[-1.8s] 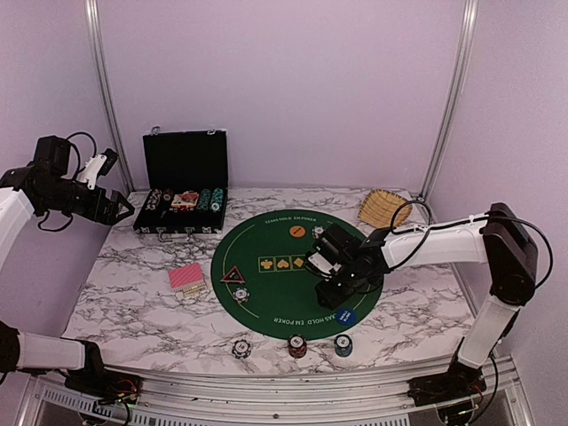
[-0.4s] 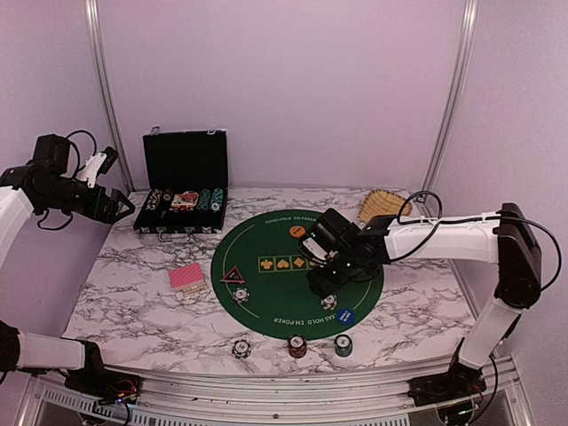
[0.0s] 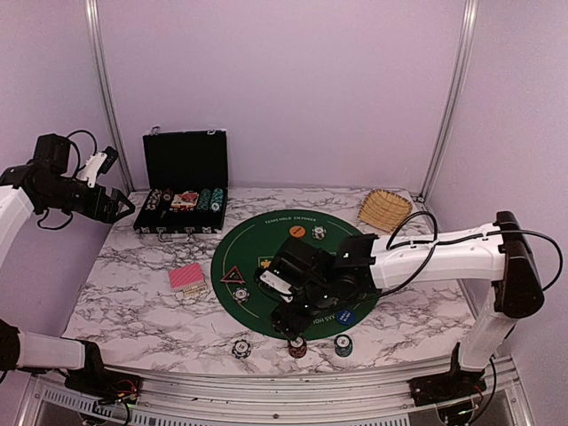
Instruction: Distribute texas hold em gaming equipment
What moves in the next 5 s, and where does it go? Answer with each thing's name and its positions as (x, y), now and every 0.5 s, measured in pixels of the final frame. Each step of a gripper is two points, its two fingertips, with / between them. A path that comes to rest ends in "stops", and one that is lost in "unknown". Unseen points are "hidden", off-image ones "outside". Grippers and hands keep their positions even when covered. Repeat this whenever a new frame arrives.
red and black poker chips: (297, 342) (297, 342) hidden hidden hidden hidden hidden hidden hidden hidden (257, 286)
robot's right gripper: (275, 329)/(296, 306) (281, 348)/(299, 325) (287, 350)/(301, 332) (292, 349)/(302, 337) (289, 349)/(302, 334) (291, 346)/(301, 335) (275, 317)/(286, 306) (256, 286)/(266, 278) (250, 282)/(260, 275) (250, 287)/(260, 280) (250, 286)/(264, 276)

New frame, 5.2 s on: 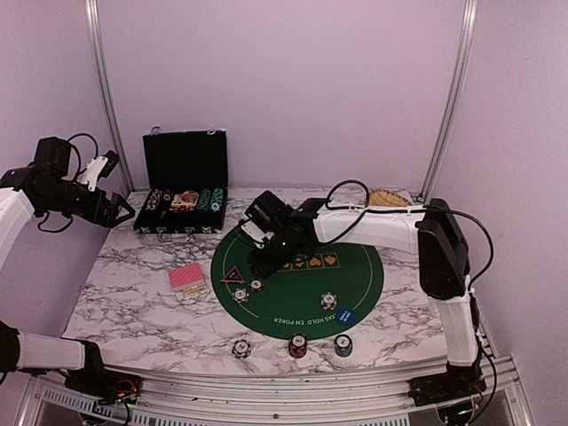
robot's right gripper: (255, 272)/(269, 262) (280, 324)/(303, 301) (282, 347)/(305, 322) (286, 350)/(305, 330) (289, 347)/(301, 335) (290, 346)/(300, 335) (290, 323)/(301, 313) (307, 236)/(319, 231) (323, 233)/(334, 230) (330, 237)/(341, 234) (331, 237)/(341, 234)

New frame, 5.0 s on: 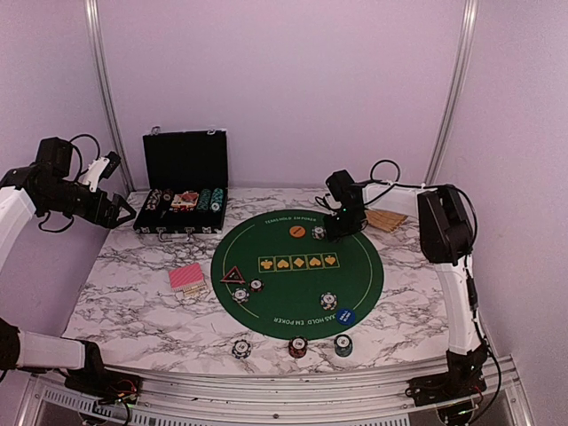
robot's right gripper: (331, 237)/(341, 234) (328, 236)/(345, 232) (333, 223)/(352, 218) (284, 314)/(310, 292) (285, 350)/(306, 328) (286, 352)/(304, 334) (289, 351)/(304, 337) (292, 349)/(302, 339) (289, 343)/(300, 333) (299, 324)/(310, 314) (349, 292)/(361, 286)

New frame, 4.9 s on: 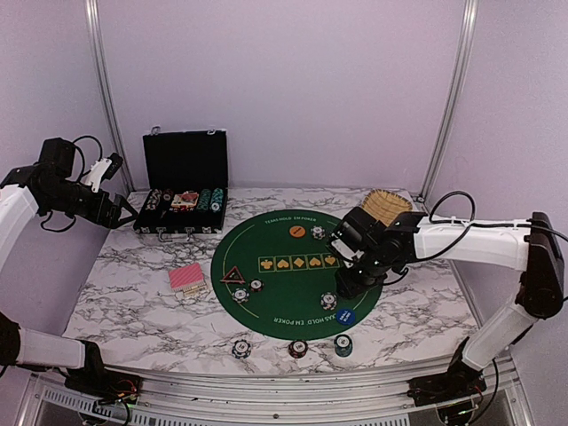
robot's right gripper: (340, 292)/(352, 286) (352, 294)/(364, 289) (346, 294)/(364, 287) (339, 284)/(361, 273) (321, 341)/(346, 318) (327, 350)/(348, 331) (332, 348)/(348, 334) (334, 346)/(346, 335) (332, 339)/(344, 328) (275, 312)/(286, 302) (248, 307)/(259, 298)

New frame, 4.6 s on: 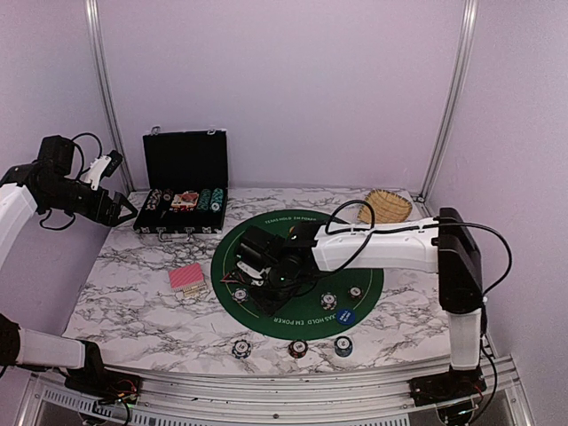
robot's right gripper: (261, 309)/(272, 299) (247, 306)/(258, 298) (248, 310)/(258, 301) (246, 312)/(261, 299) (273, 302)/(295, 285) (326, 333)/(354, 314) (325, 339)/(350, 322) (332, 346)/(353, 331) (332, 348)/(349, 335) stops

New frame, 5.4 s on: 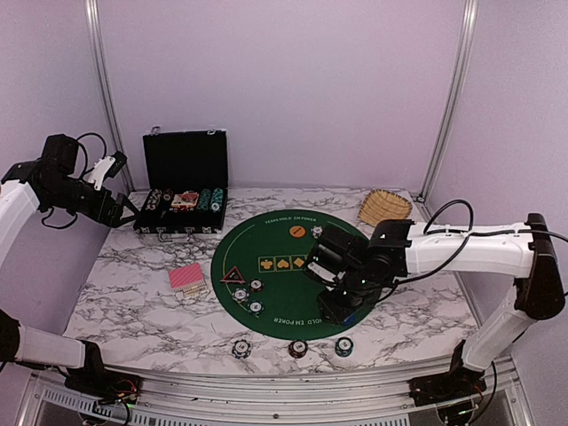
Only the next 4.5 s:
robot's right gripper: (324, 318)/(336, 309) (298, 247)/(310, 242) (295, 250)/(307, 245) (300, 246)/(311, 242) (297, 243)/(308, 239) (294, 243)/(307, 239) (297, 248)/(311, 244) (302, 265)/(322, 256) (329, 333)/(356, 316) (327, 353)/(352, 336)

